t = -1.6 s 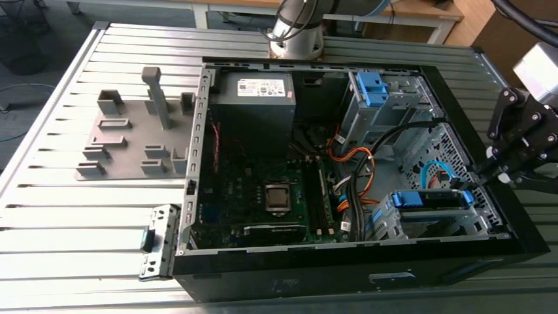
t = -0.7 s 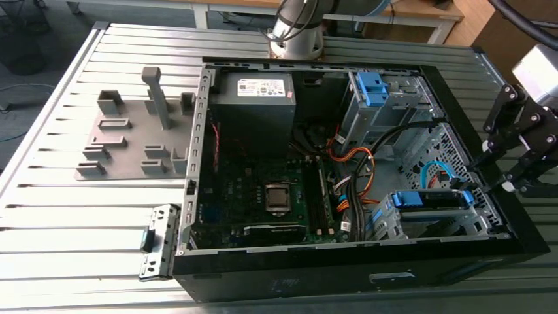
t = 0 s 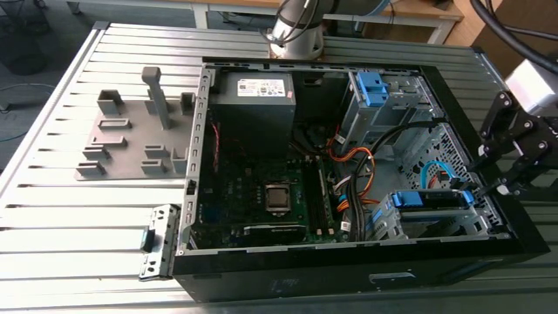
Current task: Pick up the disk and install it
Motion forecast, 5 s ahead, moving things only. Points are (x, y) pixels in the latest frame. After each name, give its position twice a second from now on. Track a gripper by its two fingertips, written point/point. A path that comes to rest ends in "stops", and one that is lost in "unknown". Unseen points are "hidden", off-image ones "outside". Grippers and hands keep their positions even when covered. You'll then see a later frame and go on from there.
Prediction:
gripper: (474, 170)/(485, 193) (470, 174)/(480, 196) (466, 177)/(476, 199) (465, 177)/(475, 199) (466, 181)/(473, 195) (469, 186)/(471, 190) (469, 186)/(471, 190) (468, 184)/(470, 188) (467, 180)/(469, 184) (459, 179)/(461, 184) (457, 181)/(459, 185)

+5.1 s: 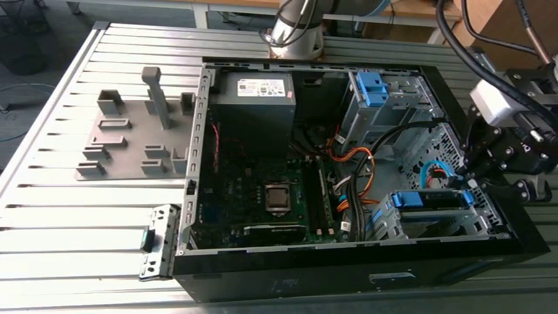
gripper: (456, 182)/(458, 186) (454, 184)/(456, 188) (453, 186)/(454, 190) (453, 188)/(455, 192) (453, 189)/(455, 193) (451, 190)/(453, 195) (449, 191)/(451, 196) (448, 193)/(450, 197) (447, 193)/(449, 197) (446, 190)/(450, 199) (449, 187)/(453, 196)

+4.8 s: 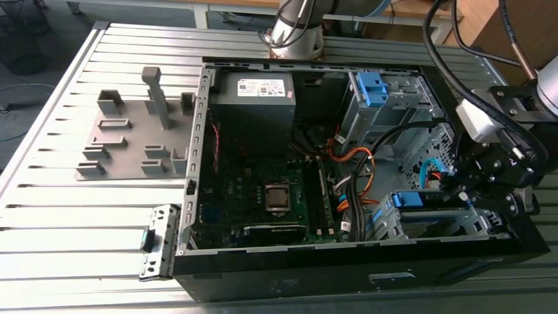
gripper: (447, 189)/(451, 198) (451, 183)/(455, 192) (456, 182)/(460, 190) (464, 182)/(464, 183) (476, 172)/(476, 173) (476, 172)/(476, 172) (476, 172)/(476, 172) (473, 166)/(479, 178) (471, 163)/(480, 181) (460, 163)/(468, 182) (452, 167)/(459, 185)

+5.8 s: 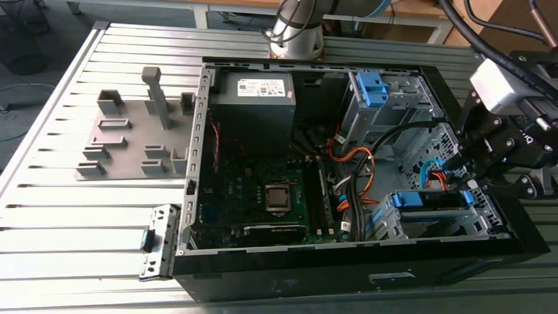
gripper: (450, 168)/(458, 187) (452, 174)/(455, 181) (452, 175)/(454, 180) (452, 178)/(454, 183) (449, 184)/(451, 188) (446, 185)/(448, 190) (443, 184)/(444, 188) (441, 182)/(442, 186) (440, 184)/(442, 188) stops

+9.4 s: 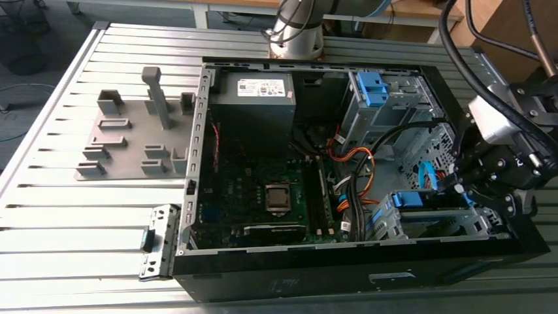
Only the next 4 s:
gripper: (444, 187)/(444, 188) (442, 188)/(442, 189) (441, 190)/(442, 190) (440, 192)/(440, 192) (443, 189)/(443, 189) (449, 186)/(449, 187) (455, 184)/(456, 184) (465, 175)/(466, 176) (472, 170)/(472, 170)

